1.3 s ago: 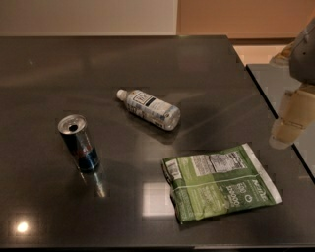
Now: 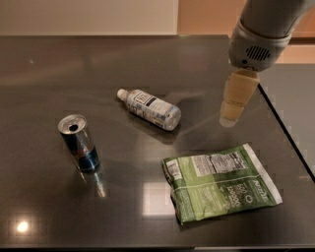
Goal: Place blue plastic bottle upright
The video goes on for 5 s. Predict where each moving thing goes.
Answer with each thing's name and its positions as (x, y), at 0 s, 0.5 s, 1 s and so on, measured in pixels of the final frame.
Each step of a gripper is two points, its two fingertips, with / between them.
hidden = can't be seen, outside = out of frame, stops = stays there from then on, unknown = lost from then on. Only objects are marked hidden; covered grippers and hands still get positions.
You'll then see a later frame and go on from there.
clear plastic bottle with blue and white label: (150, 110) (150, 110) (150, 110) (150, 110) (150, 110) (150, 110) (150, 110) (149, 109) (147, 104) (147, 93) (146, 86)
robot gripper: (227, 124)/(233, 64) (196, 123)/(214, 69) (166, 122)/(194, 73) (141, 123)/(177, 78) (132, 123)/(170, 79) (127, 122)/(165, 80) (128, 122)/(162, 84) (132, 115)/(151, 93) (132, 108)/(147, 91) (133, 98)/(145, 82) (133, 91)/(142, 76)

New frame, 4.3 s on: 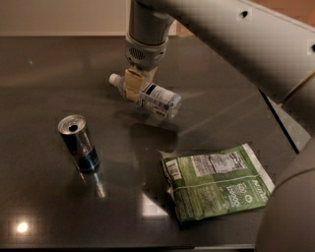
clear plastic bottle with blue and white label: (147, 96) (146, 88) (151, 83) (158, 78) (170, 75) (182, 75) (190, 76) (190, 78) (191, 80) (192, 82) (193, 84)
robot gripper: (132, 100)/(146, 84) (133, 93)/(143, 78) (138, 87)/(146, 72) (147, 82)/(151, 66) (159, 79)/(164, 62) (173, 79)/(178, 61) (184, 82)/(188, 63) (186, 85)/(190, 66) (188, 87)/(193, 68) (190, 89)/(195, 71) (191, 91)/(196, 73)

